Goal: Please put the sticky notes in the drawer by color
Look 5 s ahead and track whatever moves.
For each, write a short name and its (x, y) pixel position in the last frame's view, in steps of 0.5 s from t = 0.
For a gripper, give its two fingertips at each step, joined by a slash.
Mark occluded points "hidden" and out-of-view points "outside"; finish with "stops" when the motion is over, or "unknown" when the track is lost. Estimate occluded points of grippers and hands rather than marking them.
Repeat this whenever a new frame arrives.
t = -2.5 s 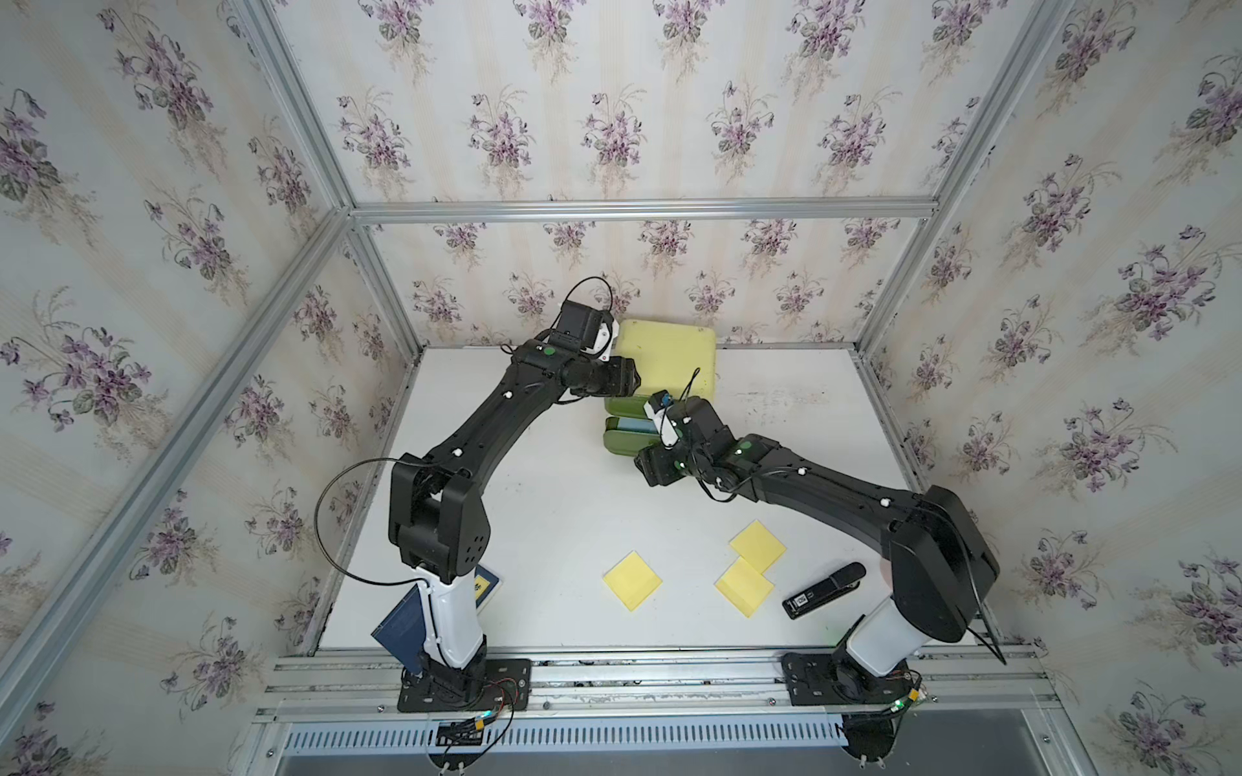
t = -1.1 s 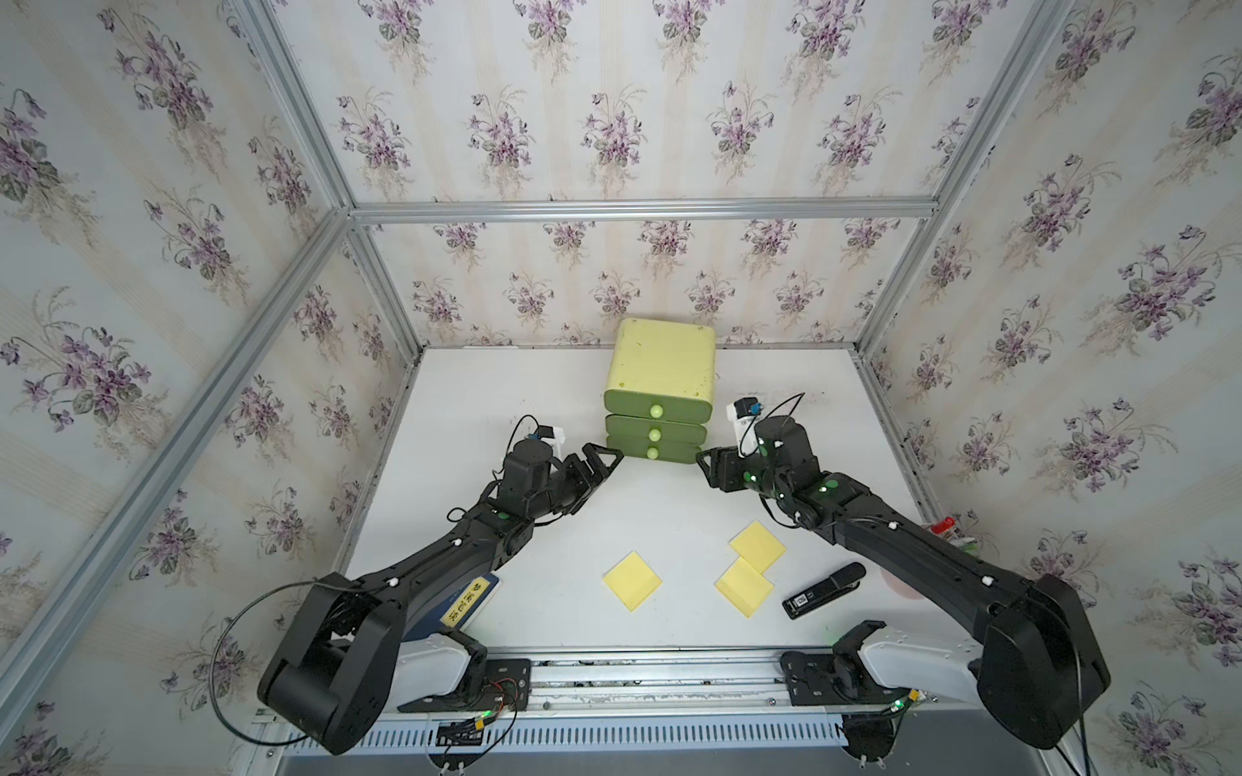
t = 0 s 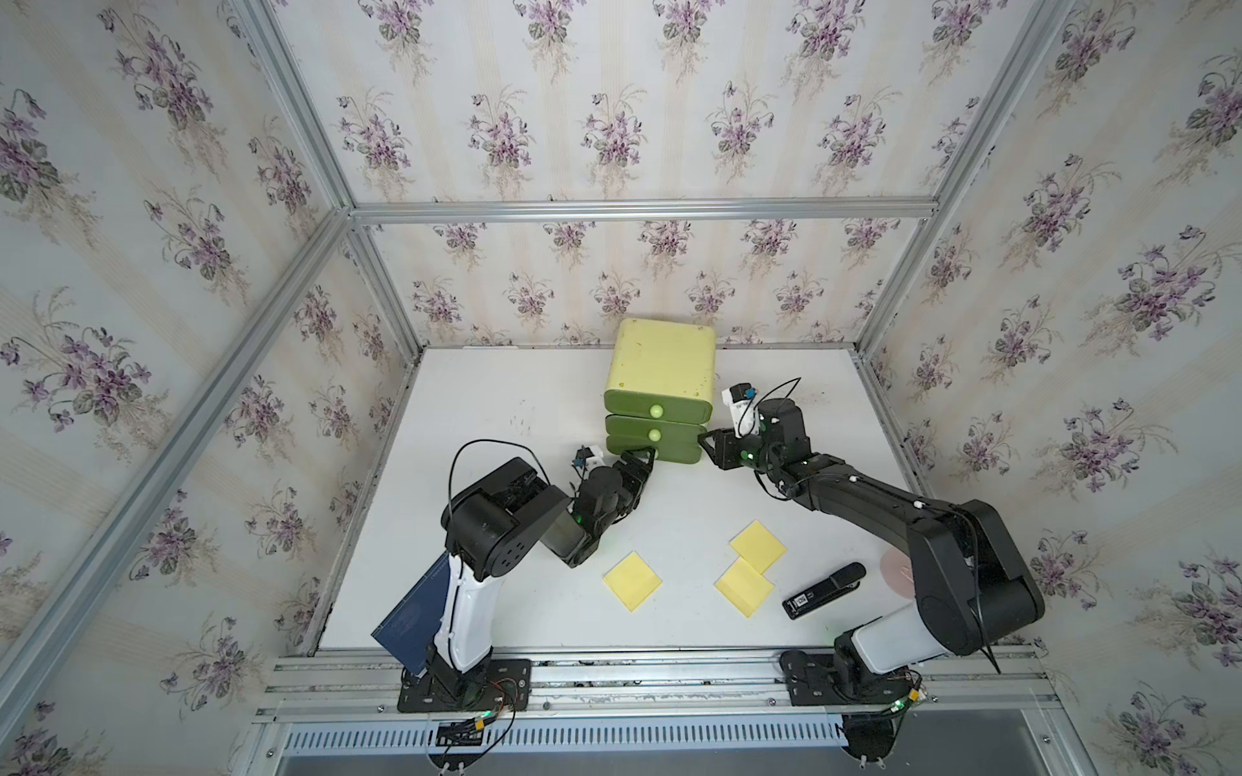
robot's left gripper: (643, 474)/(653, 450) (652, 463)/(657, 448) (652, 461)/(655, 450) (652, 460)/(653, 455) (650, 465)/(653, 453) (654, 459)/(657, 447) (651, 460)/(654, 448) (656, 454)/(657, 447) (655, 458)/(656, 453) (654, 483)/(655, 477) (654, 510)/(657, 500)

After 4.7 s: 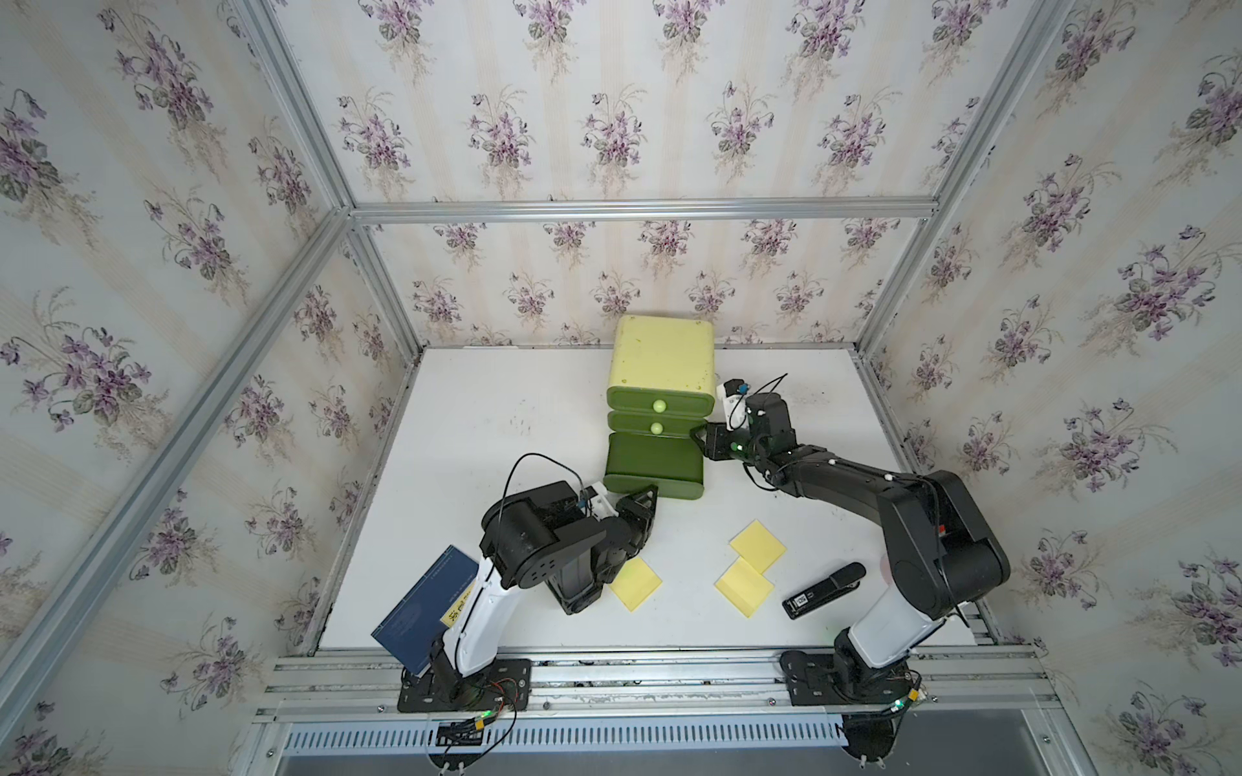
robot's left gripper: (655, 496)/(656, 490) (655, 514)/(659, 494) (643, 527)/(650, 502) (615, 529)/(636, 507) (569, 548)/(619, 546) (595, 574)/(648, 592) (603, 597)/(655, 617) (603, 606)/(654, 624) (608, 610)/(645, 622) (611, 601)/(643, 611) (616, 531)/(650, 540)
robot's right gripper: (692, 432)/(707, 431) (692, 429)/(708, 429) (694, 434)/(711, 434) (720, 486)/(742, 487) (728, 513)/(759, 516) (727, 523)/(758, 526) stops

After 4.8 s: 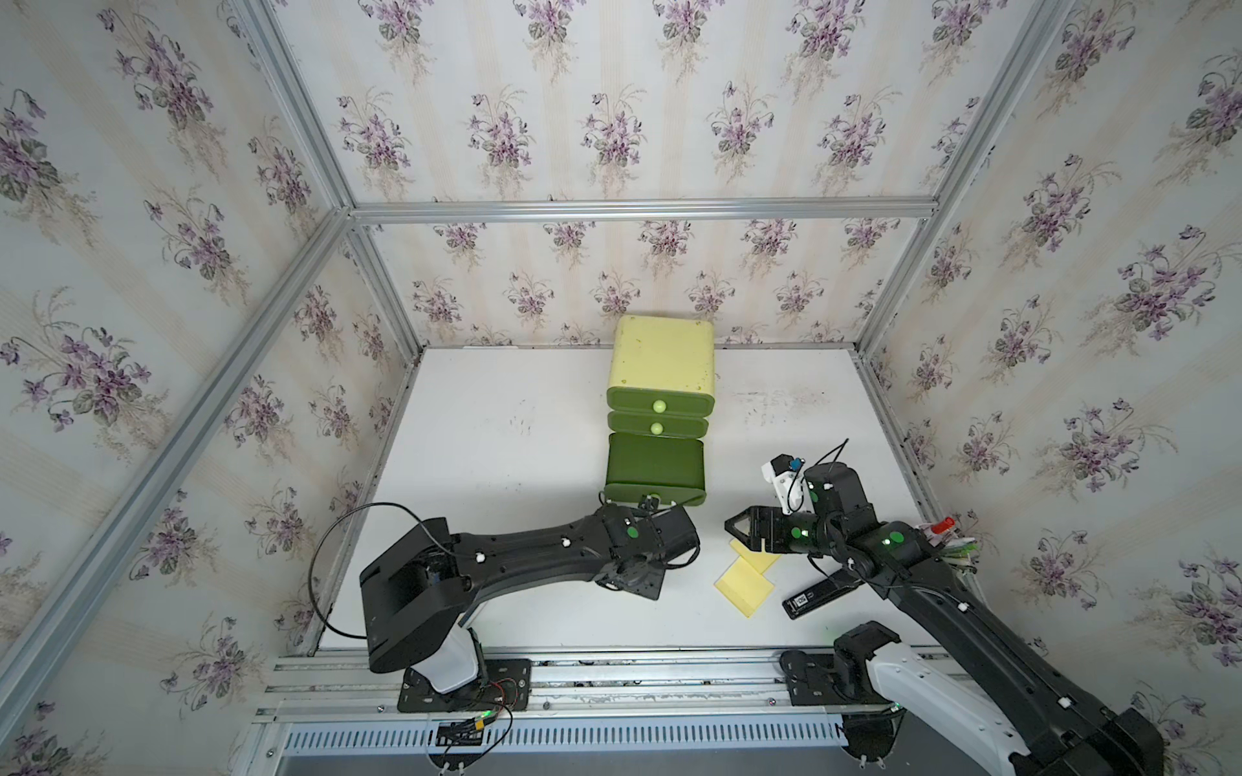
yellow sticky note pad: (743, 586) (743, 586) (743, 586) (743, 586) (743, 586) (743, 586) (743, 586) (742, 587) (737, 590) (732, 594) (716, 595)
robot's left gripper: (616, 570)/(649, 580) (618, 479)/(650, 488) (618, 471)/(650, 482) (617, 466)/(648, 475) (614, 465)/(648, 476) (610, 468)/(650, 480) (611, 465)/(659, 473) (600, 517)/(647, 521) (599, 544)/(643, 545) stops
robot's right gripper: (726, 526)/(754, 527) (723, 528)/(751, 531) (724, 528)/(752, 531) (724, 527)/(752, 531) (724, 527)/(752, 530) (723, 526)/(751, 529) (727, 526)/(756, 531) (725, 572)/(764, 574) (726, 585)/(769, 587) (715, 600)/(755, 596) (694, 585)/(734, 583)

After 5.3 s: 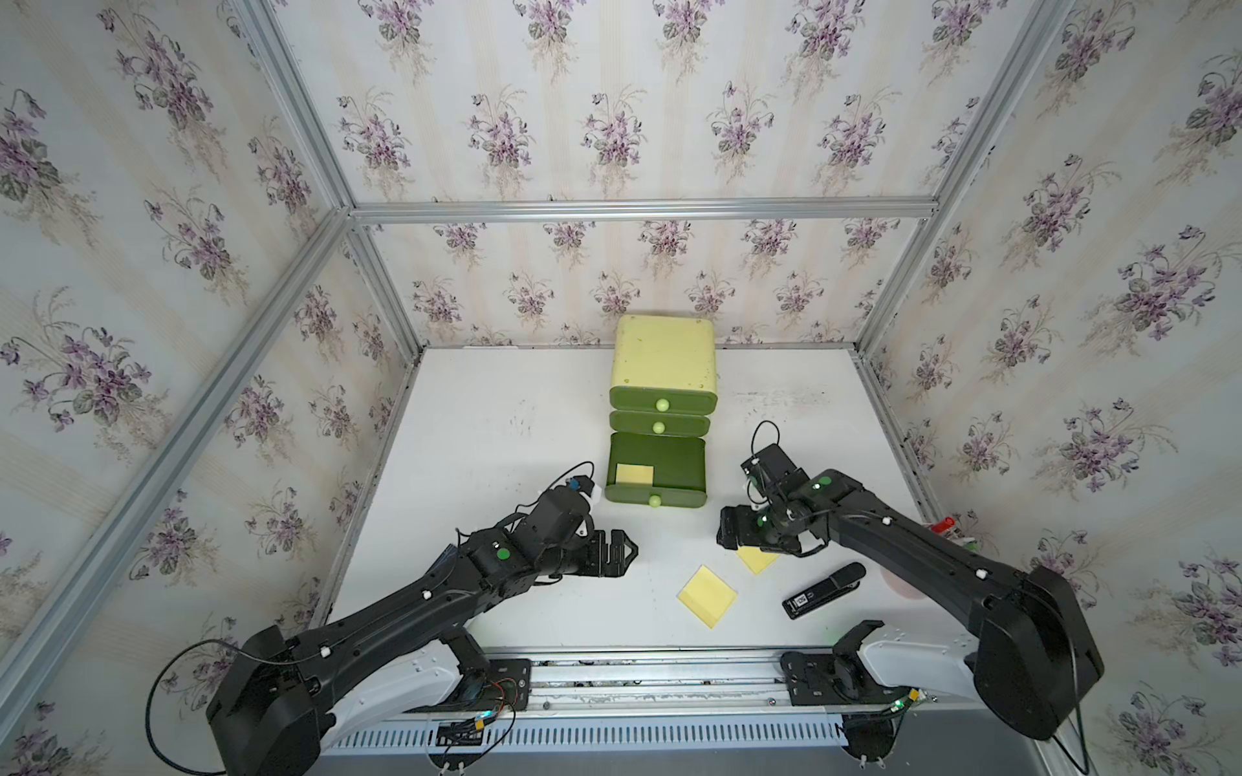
yellow sticky note pad: (757, 549) (753, 548) (749, 547) (735, 542) (731, 541) (728, 541) (723, 541) (730, 546) hidden hidden (741, 543)
robot's right gripper: (719, 540)/(761, 544) (734, 550)/(778, 557) (727, 544)/(770, 551) (713, 548)/(756, 545) (703, 541)/(750, 541) (694, 536)/(739, 538) (698, 540)/(744, 539) (708, 549)/(754, 545) (701, 553)/(748, 550) (706, 553)/(753, 549) (715, 544)/(759, 541)

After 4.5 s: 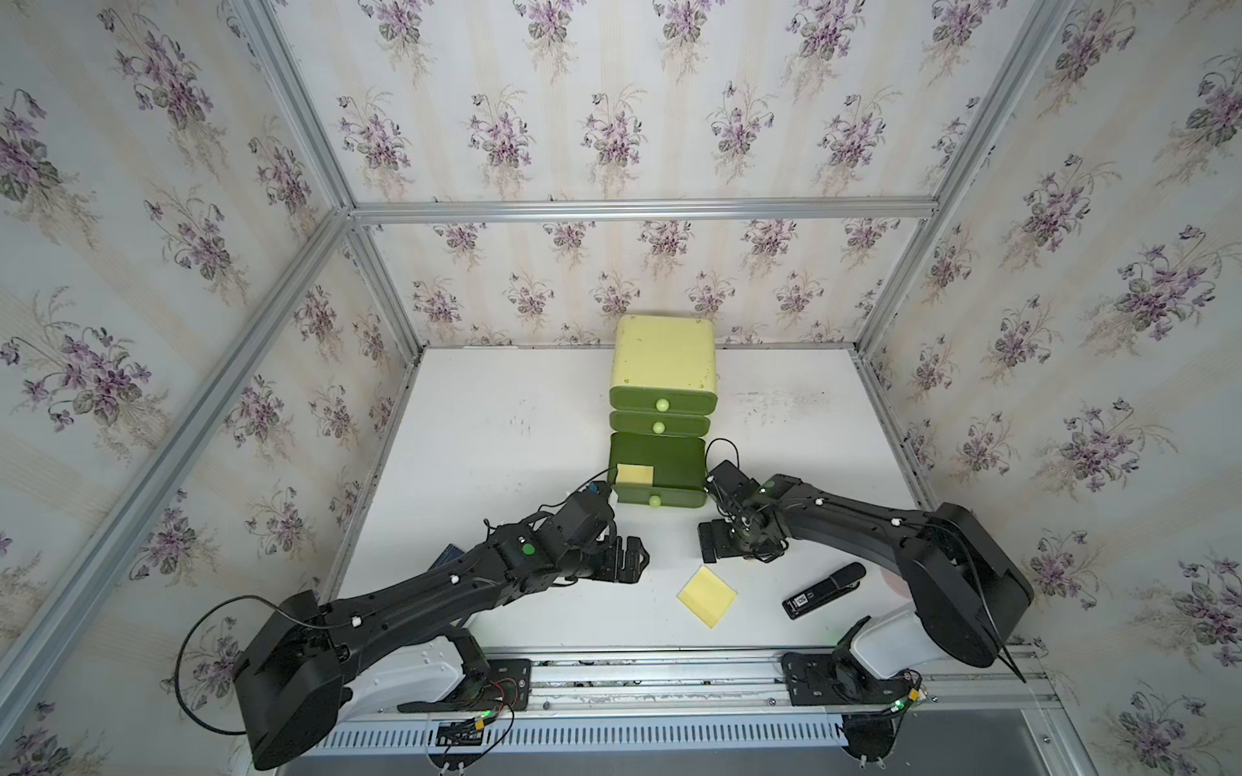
yellow sticky note pad: hidden (741, 543) (741, 545) (741, 546) (728, 524) (707, 485) (686, 469) (681, 475) stops
robot's right gripper: (706, 553)/(753, 549) (715, 544)/(759, 541) (709, 552)/(757, 547) (713, 553)/(757, 548) (723, 555)/(757, 551) (700, 505)/(731, 504) (668, 476)/(701, 478) (667, 474)/(703, 477) (663, 472)/(702, 475) (689, 526)/(729, 521) (715, 606)/(753, 603)

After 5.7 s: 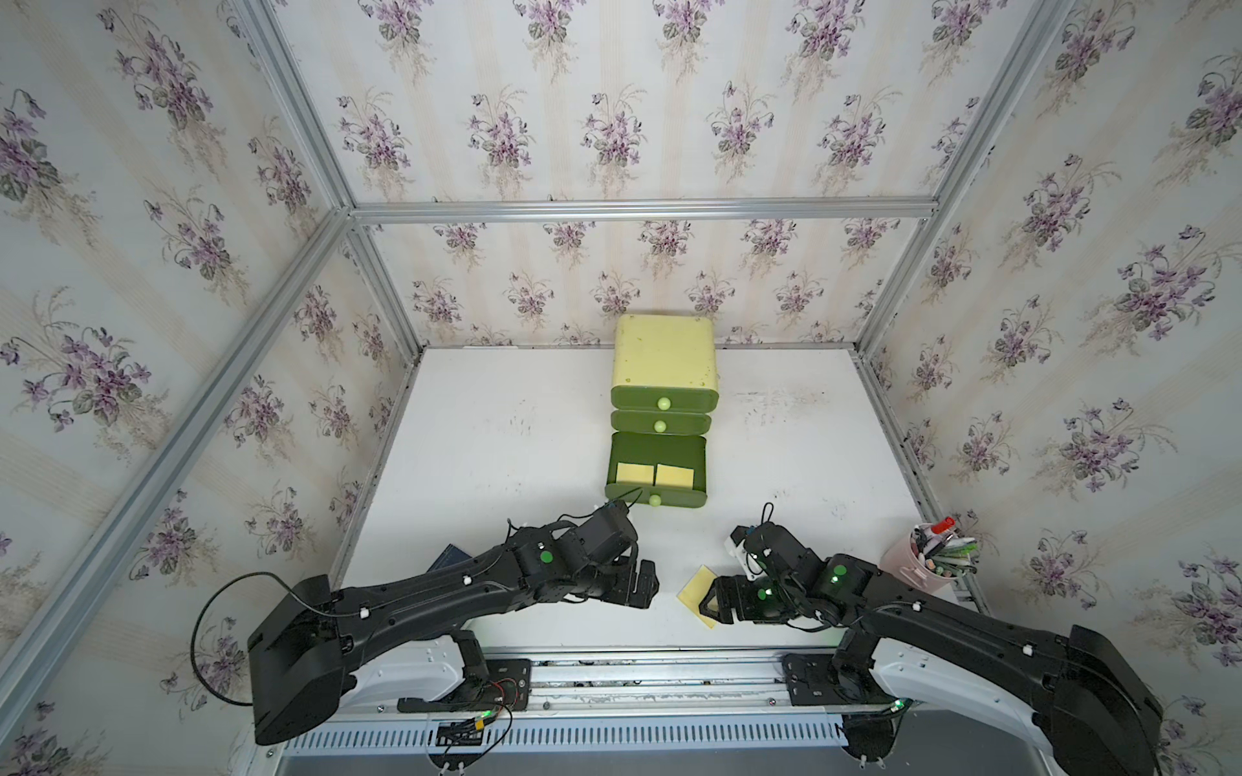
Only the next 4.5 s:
yellow sticky note pad: (706, 596) (698, 594) (691, 592) (687, 590) (684, 586) (681, 582) (677, 578) hidden hidden hidden
robot's left gripper: (608, 580)/(657, 588) (602, 584)/(652, 594) (650, 575)/(701, 595) (661, 580)/(710, 608) (670, 582)/(716, 612) (669, 589)/(703, 613) (669, 578)/(695, 594) (626, 495)/(656, 505) (628, 465)/(657, 475) (614, 470)/(653, 482)
robot's right gripper: (702, 610)/(738, 611) (684, 584)/(721, 585) (728, 530)/(766, 542) (731, 524)/(767, 537) (730, 524)/(765, 536) (730, 523)/(765, 535) (730, 522)/(764, 533) stops

